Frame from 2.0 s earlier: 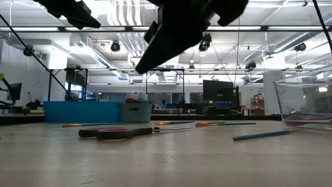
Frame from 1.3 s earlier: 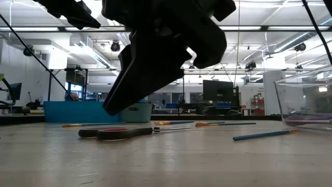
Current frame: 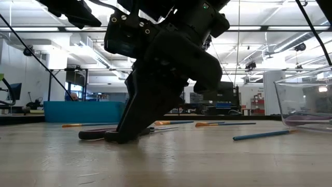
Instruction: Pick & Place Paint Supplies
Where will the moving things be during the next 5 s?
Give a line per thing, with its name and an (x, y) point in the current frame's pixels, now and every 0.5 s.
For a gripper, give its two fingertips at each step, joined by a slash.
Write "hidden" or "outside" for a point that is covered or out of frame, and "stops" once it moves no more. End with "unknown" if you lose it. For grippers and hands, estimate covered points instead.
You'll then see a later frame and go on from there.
red and black scissors: (123, 133) (131, 129) (141, 72) (184, 19) (237, 8) (283, 11) (321, 29) (323, 49) (316, 77) (314, 88) (314, 88)
robot's right gripper: (122, 145)/(120, 141) (122, 142)/(122, 142) (130, 81)/(130, 81) outside outside (254, 4)/(254, 4) (296, 28)/(296, 28) (300, 48)/(300, 48) (300, 56)/(302, 57) (286, 41)/(293, 45) (278, 59)/(286, 59)

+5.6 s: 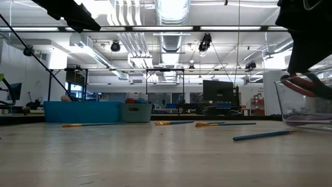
red and black scissors: (314, 88) (316, 89) (317, 90) (317, 76) (321, 76) (326, 94) (327, 108) (327, 113) stops
robot's right gripper: (291, 73)/(299, 72) (294, 73)/(302, 72) (303, 72)/(304, 72) (306, 55)/(307, 55) (313, 53)/(314, 53) (320, 59)/(322, 58) (294, 48)/(302, 49) (230, 13)/(231, 20) (282, 41)/(267, 47) (300, 97)/(281, 94) (303, 115)/(282, 110)

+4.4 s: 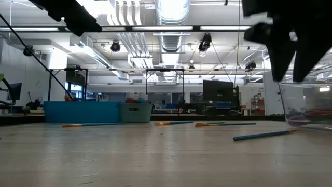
blue paintbrush: (265, 135) (265, 135) (265, 135) (265, 135) (265, 135) (265, 135) (265, 135) (241, 130) (216, 124) (198, 121) (197, 120)
robot's left gripper: (101, 30)/(95, 23) (101, 30)/(95, 23) (101, 30)/(95, 23) (101, 30)/(95, 23) (101, 30)/(95, 23) (101, 30)/(95, 23) (101, 30)/(95, 23) (101, 30)/(95, 23) (101, 30)/(95, 23) (101, 30)/(95, 23) (114, 29)/(100, 22)
robot's right gripper: (297, 82)/(278, 81) (303, 108)/(282, 104) (309, 118)/(288, 113) (303, 123)/(283, 118) (311, 131)/(290, 126) (309, 134)/(288, 130) (311, 134)/(297, 132) (300, 132)/(300, 132) (267, 108)/(267, 108) (252, 101)/(252, 101) (249, 101)/(249, 101)

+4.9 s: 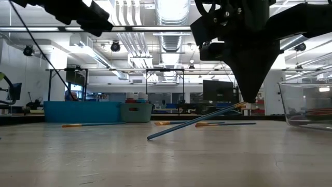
blue paintbrush: (197, 121) (197, 114) (198, 107) (196, 107) (195, 108) (193, 109) (192, 108) (190, 107) (181, 104) (166, 97) (124, 71)
robot's left gripper: (112, 27)/(99, 20) (148, 25)/(127, 13) (174, 11)/outside (166, 33)/(154, 12) (163, 61)/(157, 58) (176, 84)/(175, 85) (199, 98)/(202, 101) (200, 106)/(200, 106) (200, 106)/(200, 107) (177, 91)/(177, 91) (124, 63)/(124, 63)
robot's right gripper: (249, 101)/(249, 101) (247, 101)/(247, 101) (241, 80)/(241, 80) (239, 81)/(239, 81) (238, 81)/(238, 81) (238, 81)/(238, 81) (236, 80)/(236, 80) (236, 78)/(236, 78) (232, 77)/(232, 77) (228, 41)/(228, 41) (235, 16)/(235, 16)

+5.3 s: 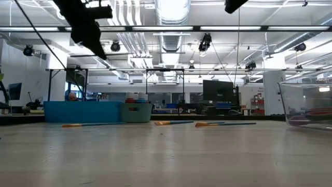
blue paintbrush: (100, 55) (97, 74) (95, 85) hidden hidden hidden hidden hidden hidden hidden hidden
blue paintbrush: (93, 125) (93, 125) (93, 125) (93, 125) (93, 125) (93, 125) (93, 125) (93, 125) (93, 125) (93, 125) (98, 109)
robot's left gripper: (105, 59)/(105, 59) (95, 72)/(95, 72) (93, 92)/(93, 92) (93, 91)/(94, 93) (77, 97)/(78, 97) (49, 97)/(48, 95) (68, 104)/(69, 103) (60, 121)/(61, 120) (66, 120)/(68, 119) (64, 131)/(65, 131) (69, 125)/(69, 125)
robot's right gripper: (228, 12)/(228, 12) (214, 1)/(214, 1) outside outside outside outside outside outside outside outside outside

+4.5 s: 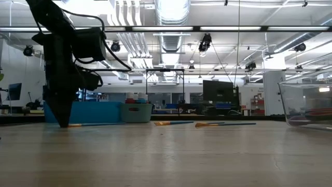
blue paintbrush: (93, 125) (98, 109) (103, 94) (101, 90) (93, 93) (86, 97) hidden hidden hidden hidden hidden
robot's left gripper: (64, 131)/(65, 131) (69, 125)/(69, 125) (80, 100)/(80, 100) (70, 74)/(70, 74) (68, 86)/(68, 86) (68, 90)/(68, 90) (68, 89)/(68, 91) (65, 80)/(63, 74) (93, 30)/(78, 22) outside (29, 56)/outside

